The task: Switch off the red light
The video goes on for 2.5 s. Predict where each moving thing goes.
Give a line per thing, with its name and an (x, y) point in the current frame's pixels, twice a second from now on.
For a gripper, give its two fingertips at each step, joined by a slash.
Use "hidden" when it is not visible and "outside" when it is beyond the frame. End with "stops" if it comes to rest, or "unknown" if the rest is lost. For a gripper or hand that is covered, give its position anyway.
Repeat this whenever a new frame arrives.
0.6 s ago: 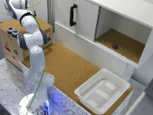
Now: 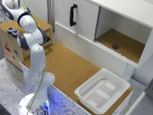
gripper: (16, 18)/(7, 20) (12, 19)/(8, 20) (10, 20)/(10, 20) (10, 21)/(10, 21) (10, 25)/(10, 25) (10, 22)/(10, 22)

